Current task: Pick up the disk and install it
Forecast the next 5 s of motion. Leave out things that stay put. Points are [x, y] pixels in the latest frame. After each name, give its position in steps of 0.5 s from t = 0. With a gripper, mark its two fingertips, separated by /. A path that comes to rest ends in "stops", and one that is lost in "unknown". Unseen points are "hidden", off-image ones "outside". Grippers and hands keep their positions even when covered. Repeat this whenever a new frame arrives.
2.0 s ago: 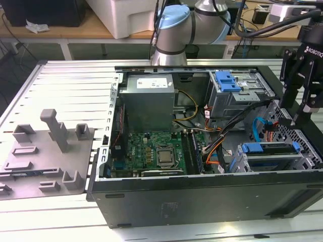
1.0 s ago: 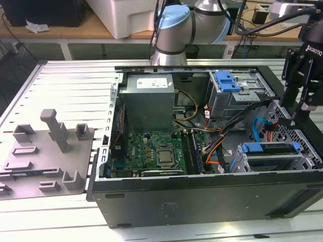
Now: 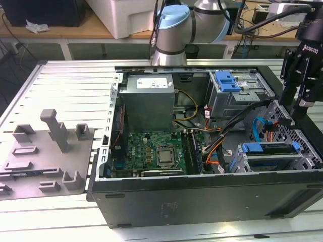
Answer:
gripper: [285, 105]/[296, 116] [287, 108]/[293, 114] [285, 109]/[291, 115] [284, 110]/[289, 115] [282, 113]/[287, 118] [282, 114]/[287, 119] [281, 116]/[287, 121] stops

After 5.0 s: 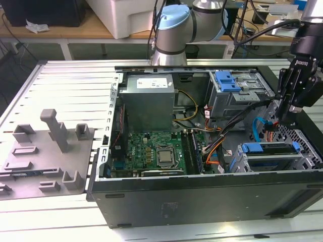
black SATA power connector: [285, 122] [285, 122] [284, 122] [284, 122] [284, 121] [282, 119] [277, 119] [276, 120] [276, 121] [276, 122] [277, 124]
gripper: [282, 117]/[287, 122] [282, 118]/[288, 122] [284, 119]/[286, 121] [284, 119]/[285, 121] [284, 119]/[286, 120] [283, 116]/[285, 117] [277, 116]/[279, 117] [277, 117]/[279, 118] [277, 118]/[278, 120] [277, 119]/[278, 120] [277, 121]/[279, 123]

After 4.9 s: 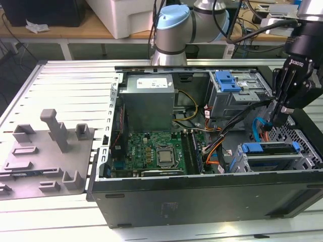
black SATA power connector: [277, 124] [278, 124] [279, 124] [280, 126] [280, 128] [281, 132] [282, 134] [283, 135] stops
gripper: [277, 121]/[279, 122] [278, 122]/[280, 124] [280, 122]/[281, 124] [279, 122]/[281, 124] [281, 125]/[283, 128] [283, 130]/[285, 132] [283, 130]/[285, 132] [285, 132]/[287, 135] stops

